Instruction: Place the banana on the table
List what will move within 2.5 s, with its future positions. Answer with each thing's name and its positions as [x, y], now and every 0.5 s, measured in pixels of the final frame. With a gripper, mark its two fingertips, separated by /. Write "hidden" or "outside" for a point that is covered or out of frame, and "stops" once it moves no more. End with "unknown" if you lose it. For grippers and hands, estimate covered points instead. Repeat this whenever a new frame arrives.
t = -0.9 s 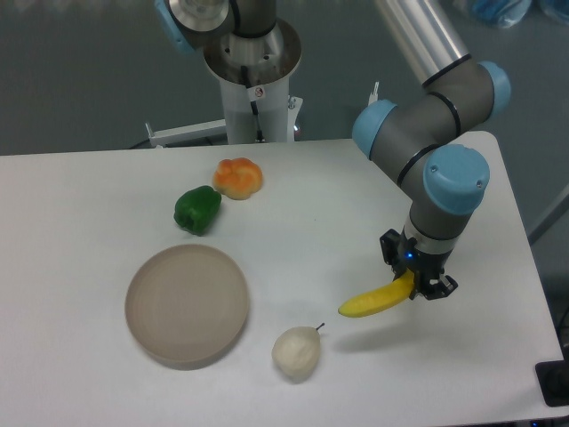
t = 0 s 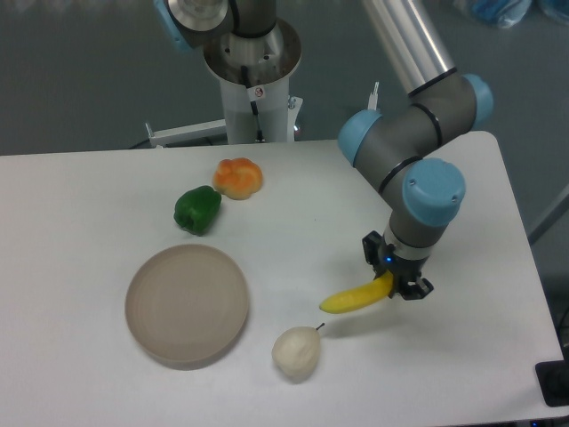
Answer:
yellow banana: [366, 293] [341, 288] [324, 283] [331, 278] stops
gripper: [384, 287]/[384, 287] [346, 278]/[346, 278] [357, 293]/[332, 260] [384, 294]/[352, 257] [418, 297]/[380, 259] [423, 307]/[384, 268]

